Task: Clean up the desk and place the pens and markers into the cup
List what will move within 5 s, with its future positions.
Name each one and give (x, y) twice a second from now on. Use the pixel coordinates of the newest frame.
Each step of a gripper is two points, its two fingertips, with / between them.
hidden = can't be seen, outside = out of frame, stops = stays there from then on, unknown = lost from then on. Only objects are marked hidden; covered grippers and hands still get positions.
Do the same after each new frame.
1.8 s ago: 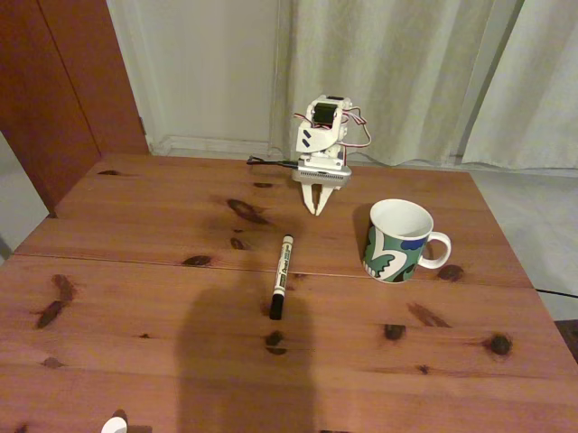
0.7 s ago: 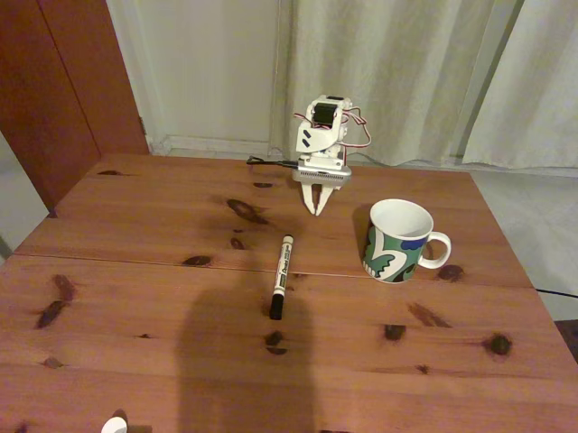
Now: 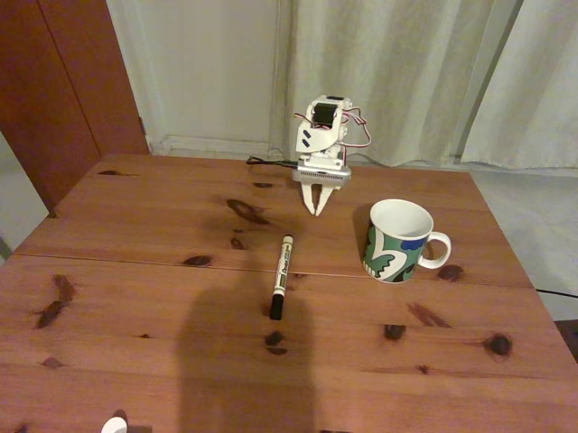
black-capped white marker: (282, 277) (282, 277) (282, 277) (282, 277) (282, 277) (282, 277) (283, 273) (287, 251) (292, 230) (340, 206) (400, 181)
gripper: (311, 214)/(311, 214) (308, 200)/(308, 200) (294, 240)/(294, 240) (285, 266)/(285, 266) (285, 266)/(279, 279) (289, 264)/(283, 277) (291, 271)/(286, 285) (290, 273)/(289, 276) (294, 247)/(293, 250) (328, 198)/(327, 196) (413, 183)/(415, 179)

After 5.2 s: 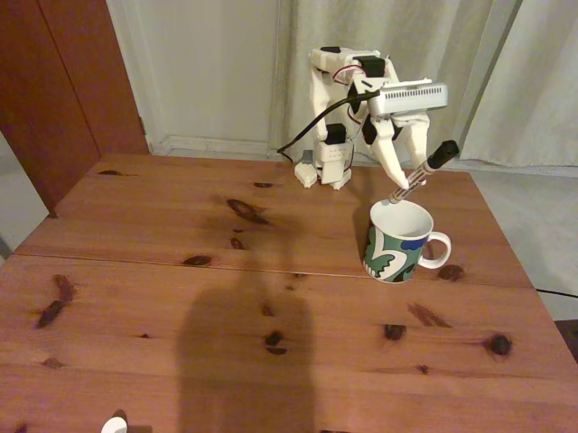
black-capped white marker: (424, 171) (418, 198) (412, 225) (409, 235) stops
gripper: (420, 192)/(422, 189) (428, 191)/(432, 186) (420, 193)/(423, 187) (396, 160)/(396, 160) (338, 142)/(338, 142) (308, 133)/(308, 132) (292, 147)/(292, 147) (291, 176)/(291, 175) (292, 195)/(292, 195) (292, 197)/(292, 197) (306, 214)/(306, 214)

